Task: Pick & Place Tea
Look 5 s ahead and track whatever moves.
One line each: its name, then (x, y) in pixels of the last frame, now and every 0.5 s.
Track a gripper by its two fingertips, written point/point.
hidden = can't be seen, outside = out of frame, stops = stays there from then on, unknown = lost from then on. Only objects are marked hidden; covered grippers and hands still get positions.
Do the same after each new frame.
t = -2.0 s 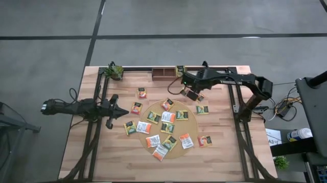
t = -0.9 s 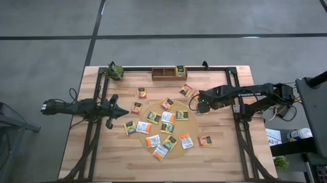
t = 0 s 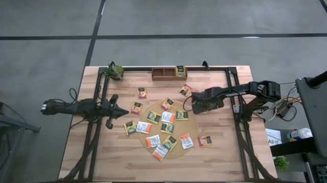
robot's right gripper: (201, 110)/(208, 109) (200, 110)/(205, 109) (203, 109)/(203, 109) (193, 93)/(193, 93) (190, 75)/(190, 75) (185, 68)/(185, 68) (184, 66)/(184, 66) (182, 66)/(182, 66) (182, 67)/(182, 66) (182, 70)/(183, 67) (183, 69)/(184, 64)

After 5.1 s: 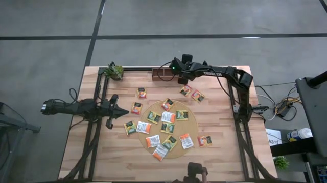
robot's right gripper: (183, 70)/(184, 65) (181, 83)/(182, 77) (182, 99)/(187, 96) (181, 110)/(187, 108) (185, 116)/(191, 115) (185, 115)/(191, 115) (182, 114)/(188, 113) (182, 112)/(188, 112) (182, 111)/(188, 111) (182, 114)/(188, 113) (182, 115)/(187, 114)

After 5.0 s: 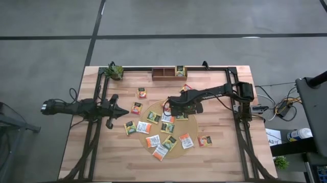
robot's right gripper: (182, 115)/(187, 114) (183, 116)/(188, 115) (184, 116)/(186, 116) (184, 111)/(184, 111) (185, 93)/(185, 93) (187, 66)/(187, 66) (182, 65)/(182, 65) (181, 64)/(181, 64) (181, 66)/(181, 66) stops

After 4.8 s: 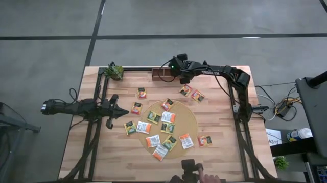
robot's right gripper: (182, 68)/(181, 67) (182, 68)/(181, 64) (183, 70)/(183, 68) (180, 76)/(180, 76) (180, 75)/(180, 75) (180, 76)/(180, 76) (179, 75)/(179, 75) (180, 76)/(180, 76) (179, 75)/(179, 75) stops

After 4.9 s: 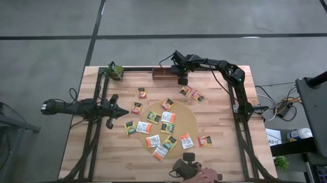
robot's right gripper: (179, 74)/(179, 74) (179, 72)/(179, 72) (179, 73)/(179, 73) (179, 71)/(179, 71) (179, 71)/(179, 71) (171, 86)/(171, 86) (166, 104)/(166, 104) (167, 120)/(166, 117) (169, 122)/(165, 116) (168, 123)/(162, 118) (163, 127)/(157, 122)

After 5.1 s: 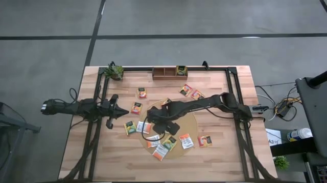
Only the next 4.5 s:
robot's right gripper: (162, 127)/(156, 122) (165, 129)/(159, 124) (166, 130)/(160, 125) (165, 128)/(163, 127) (164, 127)/(164, 127) (162, 126)/(162, 126) (166, 123)/(163, 120) (164, 123)/(161, 118) (162, 123)/(159, 119) (164, 125)/(161, 122)

